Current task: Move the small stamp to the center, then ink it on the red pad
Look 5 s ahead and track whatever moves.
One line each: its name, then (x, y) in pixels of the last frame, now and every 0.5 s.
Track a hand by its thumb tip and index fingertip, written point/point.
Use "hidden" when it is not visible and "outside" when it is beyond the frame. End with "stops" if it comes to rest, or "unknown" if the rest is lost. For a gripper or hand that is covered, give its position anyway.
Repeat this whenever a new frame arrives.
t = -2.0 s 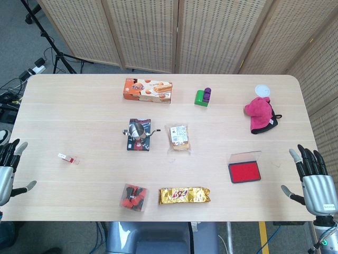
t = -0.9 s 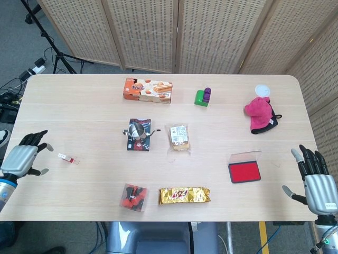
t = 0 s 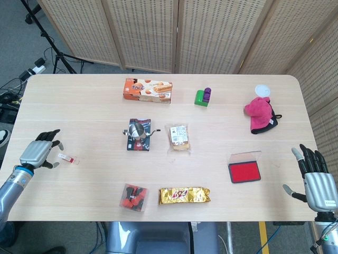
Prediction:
small white and red stamp: (66, 158) (66, 158) (66, 158) (74, 158) (117, 155) (160, 159) (164, 159) (164, 161) (163, 164) (162, 164) (162, 167)
left robot hand: (58, 164)/(62, 149) (62, 162)/(65, 150) (62, 160)/(63, 154) (71, 159)/(72, 154) (113, 156)/(114, 151) (157, 160)/(159, 155) (162, 161)/(163, 156) (162, 163)/(163, 158) (161, 165)/(162, 160) stops
right robot hand: (284, 185)/(293, 149) (285, 184)/(295, 148) (285, 184)/(295, 147) (286, 184)/(296, 147) (289, 183)/(301, 146) (290, 182)/(303, 144) (292, 182)/(305, 144) stops

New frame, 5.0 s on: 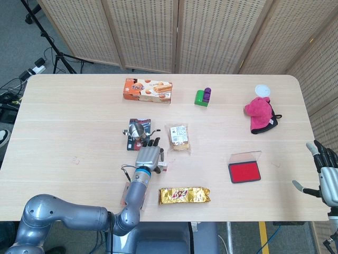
left robot hand: (161, 167)/(162, 161) (164, 170)/(166, 153) (172, 169)/(178, 148) (147, 144)/(156, 115) (60, 143)/(51, 99) (27, 162)/(16, 119) (24, 161)/(11, 118) (23, 160)/(9, 117) stops
right robot hand: (293, 181)/(307, 143) (294, 181)/(308, 143) (293, 182)/(307, 144) (293, 182)/(307, 144) (280, 184)/(288, 147) (243, 181)/(237, 142) (209, 169)/(196, 134) (189, 175)/(180, 148) (176, 174)/(170, 156) (169, 173)/(165, 160) (166, 172)/(162, 160)

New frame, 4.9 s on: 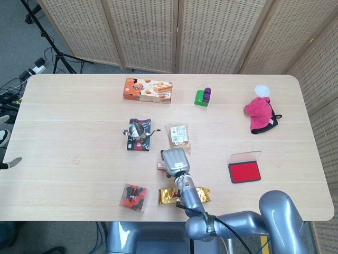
small white and red stamp: (162, 167) (162, 167) (162, 167) (162, 167) (162, 166) (168, 160) (224, 161) (242, 171) stops
left robot hand: (22, 158)/(8, 116) (21, 158)/(8, 116) (21, 158)/(8, 116) (21, 157)/(8, 115) (21, 157)/(8, 116) (22, 158)/(11, 116) (27, 160)/(17, 119) (30, 161)/(21, 120) (30, 161)/(21, 120) (32, 161)/(23, 121) (33, 162)/(25, 121)
right robot hand: (166, 173)/(162, 160) (164, 171)/(162, 162) (162, 170)/(161, 163) (161, 169)/(161, 163) (161, 168)/(160, 163) (169, 162)/(167, 157) (225, 164)/(223, 158) (242, 173)/(240, 167) stops

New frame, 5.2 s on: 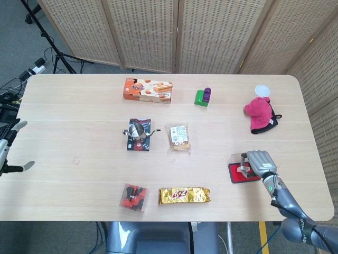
small white and red stamp: (243, 169) (243, 170) (247, 169) (266, 171) (273, 181) (274, 187) (275, 186) stops
left robot hand: (34, 162)/(26, 122) (35, 162)/(27, 122) (34, 162)/(27, 122) (35, 163)/(29, 123) (38, 165)/(32, 125) stops
right robot hand: (242, 171)/(242, 166) (242, 173)/(242, 167) (246, 172)/(246, 166) (267, 173)/(267, 168) (276, 184)/(276, 178) (277, 189)/(277, 183) (278, 188)/(278, 183) (278, 189)/(278, 184) (278, 189)/(278, 184) (278, 189)/(277, 183) (279, 190)/(276, 181)

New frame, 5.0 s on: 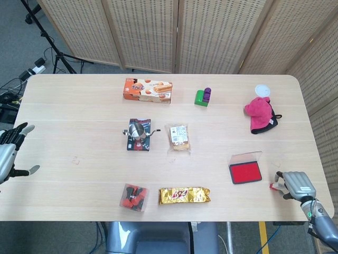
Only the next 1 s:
right robot hand: (279, 190)/(276, 181) (279, 192)/(274, 177) (288, 182)/(292, 142)

